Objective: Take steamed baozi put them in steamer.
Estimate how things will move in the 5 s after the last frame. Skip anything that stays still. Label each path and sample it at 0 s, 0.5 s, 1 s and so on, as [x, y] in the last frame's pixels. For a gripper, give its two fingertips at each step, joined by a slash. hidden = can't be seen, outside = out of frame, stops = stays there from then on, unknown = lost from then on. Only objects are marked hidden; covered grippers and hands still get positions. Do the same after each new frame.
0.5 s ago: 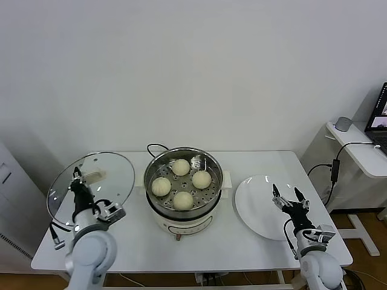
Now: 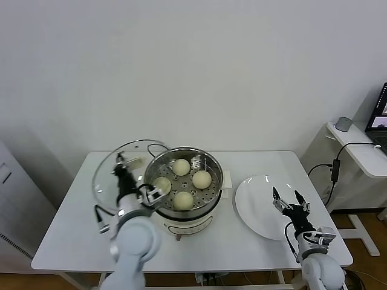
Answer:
glass lid with white handle: [134, 175] [151, 174] [168, 173] [185, 172] [183, 175] [183, 177] stops
robot's left gripper: [114, 156]/[115, 157] [168, 145]/[168, 146] [178, 147]/[178, 149] [177, 149]/[178, 151] [176, 152]/[176, 154] [175, 154]/[175, 155] [175, 156]/[176, 157] [178, 155]/[178, 161] [176, 154]/[179, 170] [166, 155]/[174, 173] [114, 164]/[135, 176]
robot's right gripper: [297, 192]/[277, 188] [297, 195]/[277, 191] [295, 196]/[275, 192] [294, 196]/[274, 192] [293, 197]/[273, 193] [292, 197]/[272, 193] [291, 197]/[271, 193] [291, 197]/[271, 194] [290, 197]/[270, 193] [289, 197]/[269, 194] [282, 197]/[261, 196]

